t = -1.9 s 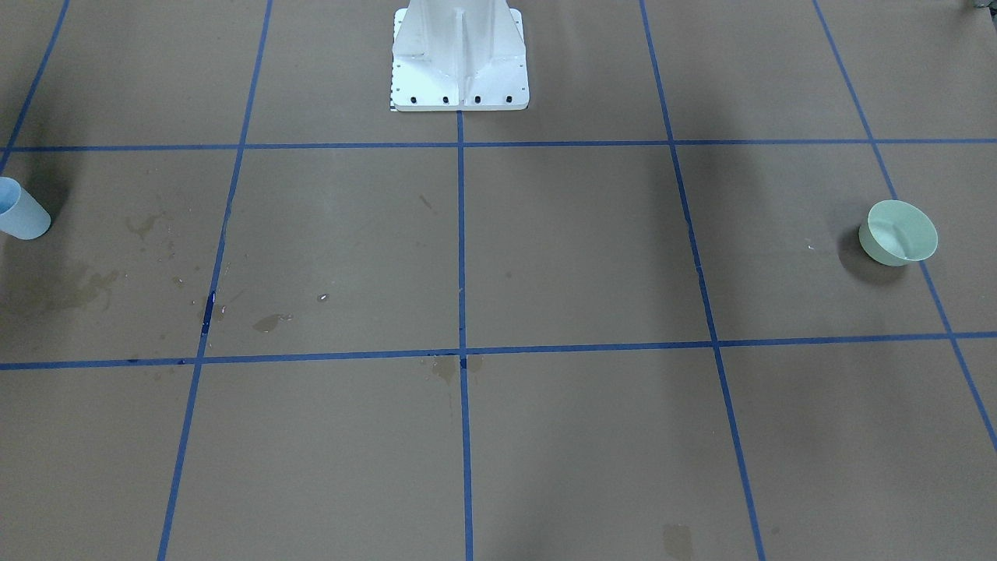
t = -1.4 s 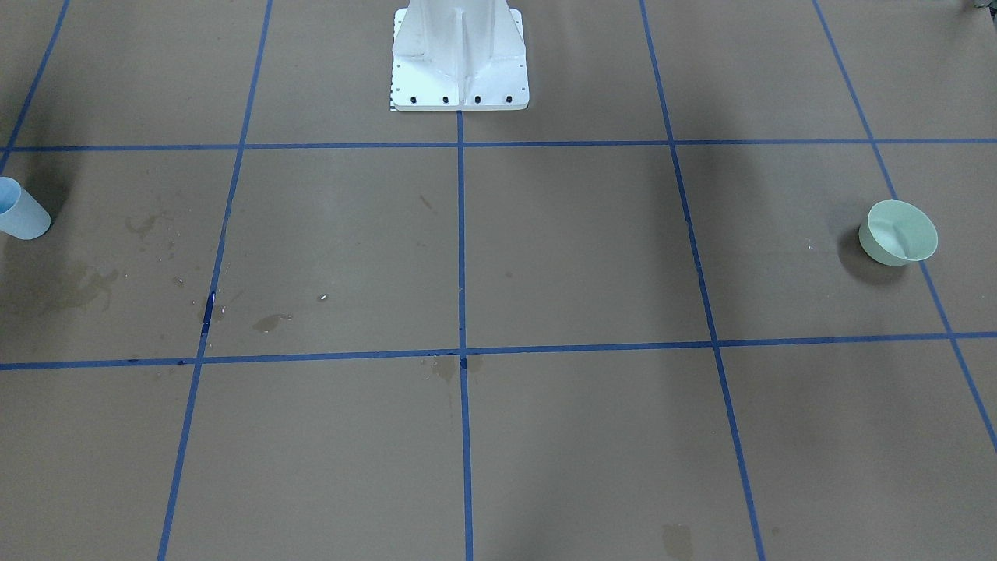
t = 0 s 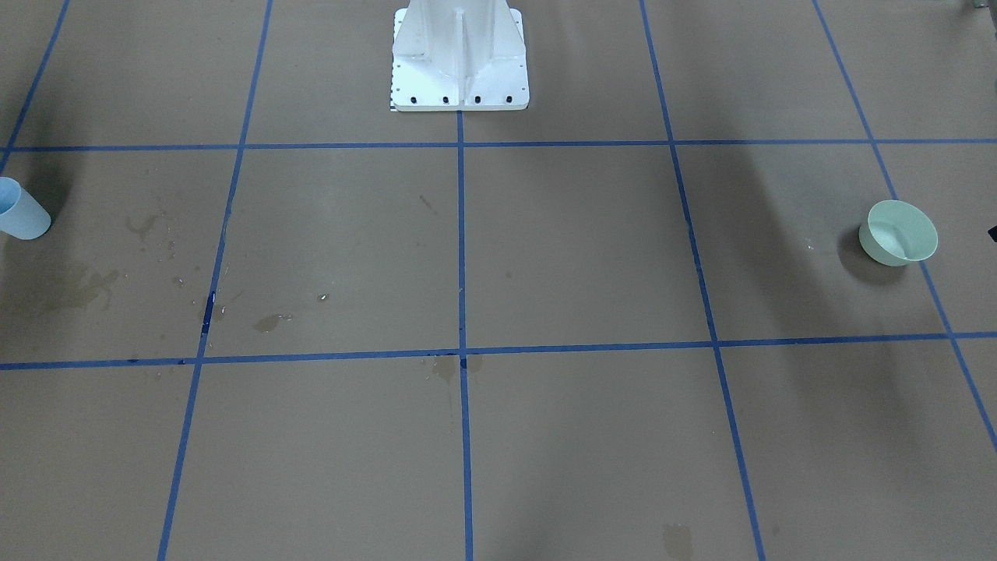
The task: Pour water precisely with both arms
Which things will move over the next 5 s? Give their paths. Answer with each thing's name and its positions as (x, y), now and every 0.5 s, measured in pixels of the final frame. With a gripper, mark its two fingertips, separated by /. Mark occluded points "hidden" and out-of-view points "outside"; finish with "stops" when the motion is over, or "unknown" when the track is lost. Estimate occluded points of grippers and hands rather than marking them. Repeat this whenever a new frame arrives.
pale green bowl: (897, 234) (897, 234) (897, 234) (885, 240) (861, 252) (836, 263) (635, 254) (560, 256) (500, 261) (464, 263) (464, 263)
robot's left gripper: outside/(993, 237) (977, 235)/(935, 235) (950, 226)/(909, 225) (932, 228)/(913, 227) (912, 240)/(911, 240) (863, 257)/(862, 257) (670, 242)/(669, 242) (543, 247)/(542, 247) (499, 247)/(497, 248) (504, 243)/(480, 253) (540, 243)/(490, 263)

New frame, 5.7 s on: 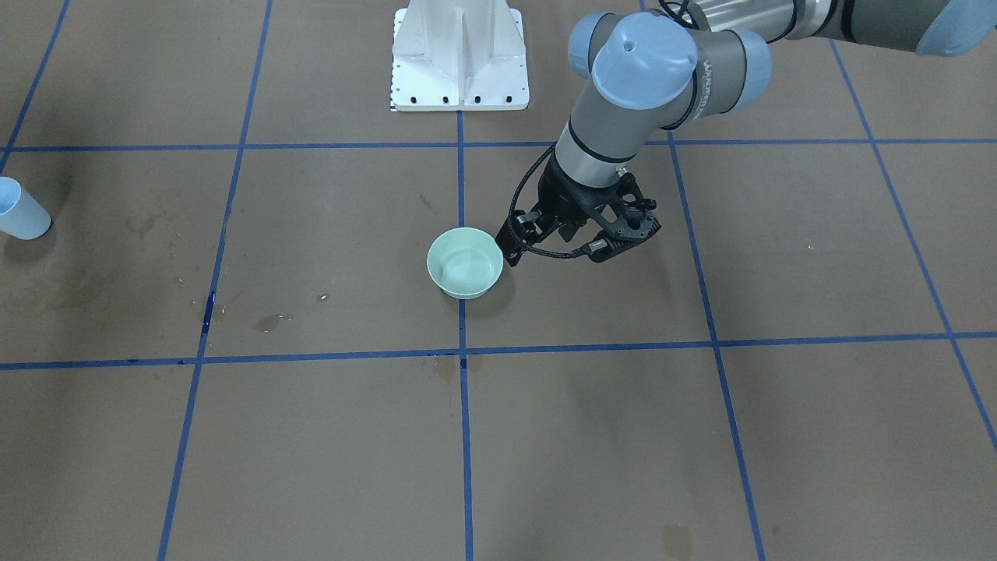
robot's right gripper: outside outside outside outside (19, 173)/outside (40, 202)/(24, 152) (35, 205)/(24, 156) (39, 208)/(29, 160) (38, 214)/(27, 167) (26, 226)/(15, 179) (11, 234)/(0, 186)

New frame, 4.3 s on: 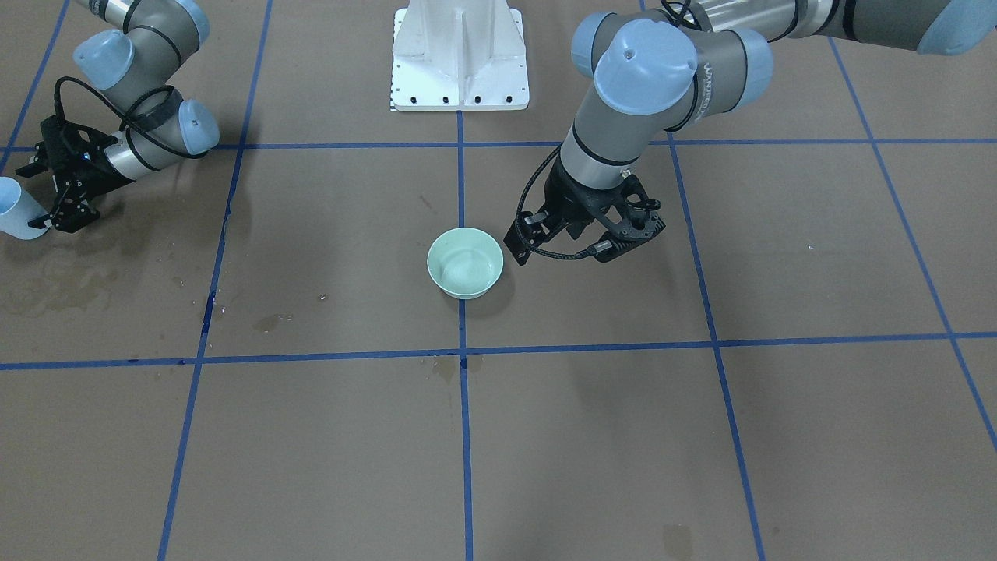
light blue cup: (16, 209) (13, 207) (11, 208) (8, 210) (2, 214) hidden hidden hidden hidden (227, 263) (326, 223)
robot's left gripper: (571, 236)/(521, 258) (572, 238)/(523, 261) (571, 239)/(522, 262) (570, 238)/(520, 260) (568, 237)/(519, 259) (568, 234)/(518, 256) (601, 233)/(543, 247) (661, 237)/(600, 249) (688, 243)/(627, 255) (721, 249)/(659, 261) (777, 251)/(713, 262)
robot's right gripper: (32, 222)/(21, 174) (15, 232)/(4, 184) (7, 236)/outside (4, 238)/outside outside outside outside outside (137, 323)/(74, 325) (276, 270)/(220, 292) (372, 225)/(329, 253)

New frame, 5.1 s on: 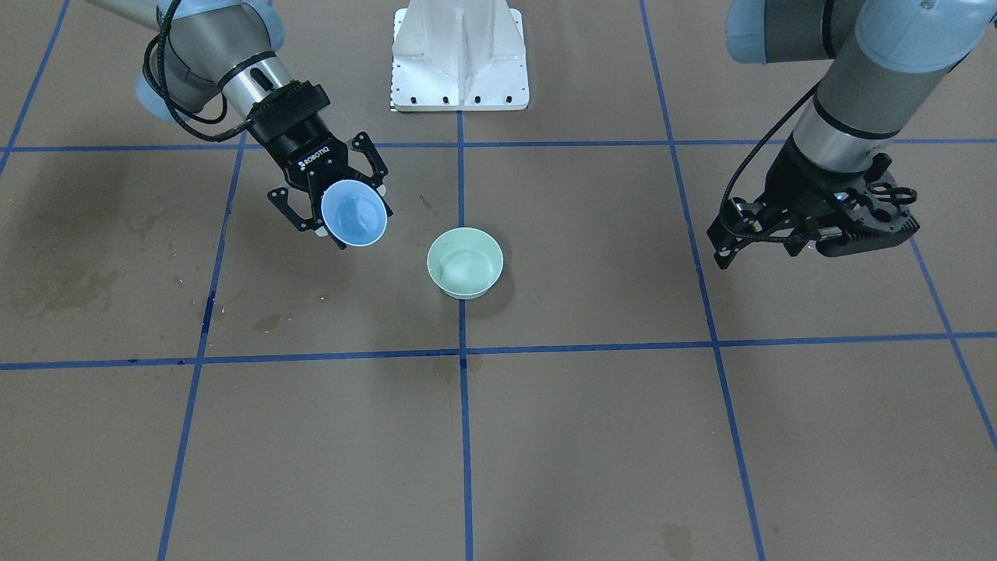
light blue cup: (354, 212) (386, 202) (417, 194) (438, 201) (434, 206) (434, 208) (435, 208) (436, 209) (430, 207) (427, 214) (423, 220)
robot's left gripper: (786, 251)/(721, 262) (802, 251)/(738, 262) (821, 253)/(756, 263) (839, 254)/(774, 265) (844, 253)/(779, 264) stops
robot's right gripper: (386, 217)/(345, 246) (418, 191)/(384, 221) (437, 198)/(406, 225) (452, 202)/(423, 228) (443, 204)/(416, 229) (441, 204)/(414, 229) (439, 203)/(412, 228) (436, 200)/(409, 226) (428, 199)/(402, 224) (437, 203)/(411, 228) (454, 208)/(425, 232)

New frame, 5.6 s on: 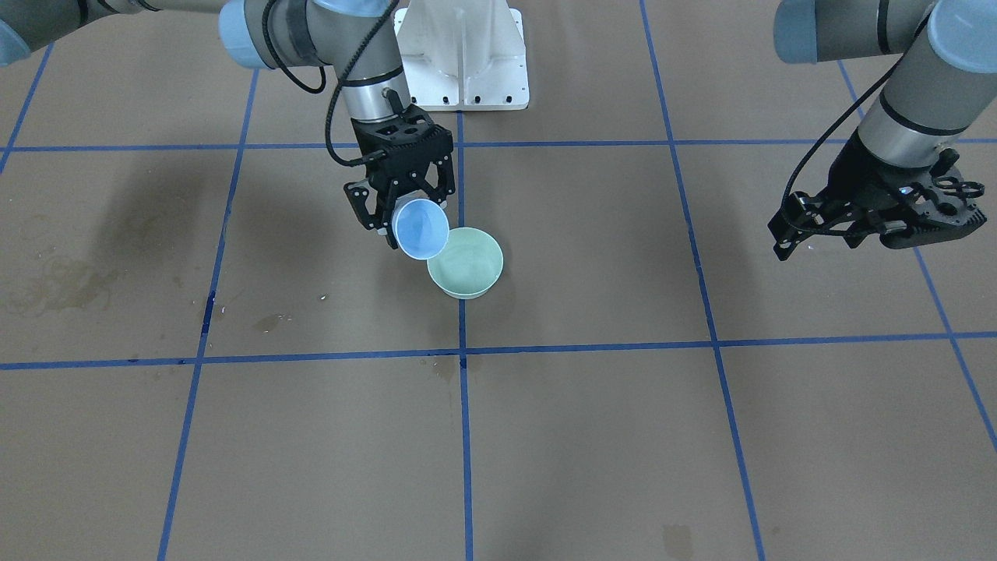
light blue cup: (419, 228) (287, 253) (153, 267) hidden hidden hidden hidden (16, 139) (25, 134) (38, 128) (48, 126)
robot's left gripper: (846, 243)/(781, 254) (845, 229)/(780, 238) (846, 211)/(780, 220) (846, 200)/(780, 209) stops
robot's right gripper: (434, 227)/(393, 245) (329, 265)/(274, 268) (197, 295)/(142, 283) (2, 297)/outside outside outside outside outside/(7, 137) outside/(13, 123) (20, 143)/(35, 113) (41, 150)/(51, 118)

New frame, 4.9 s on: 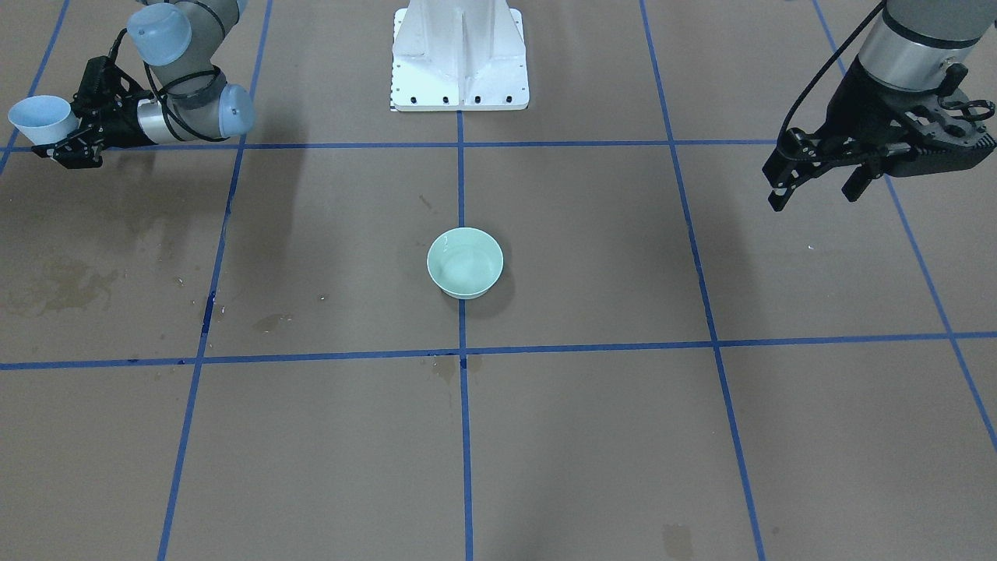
light blue cup: (47, 123) (52, 134) (57, 143) (55, 145) (55, 147) (55, 151) stops
robot's right gripper: (36, 147)/(48, 116) (49, 160)/(55, 126) (50, 167)/(56, 133) (48, 167)/(53, 133) (48, 173)/(53, 140) (48, 177)/(53, 139) (48, 180)/(54, 135) (30, 169)/(37, 124) (13, 151)/(22, 105) (1, 130)/(11, 81) outside

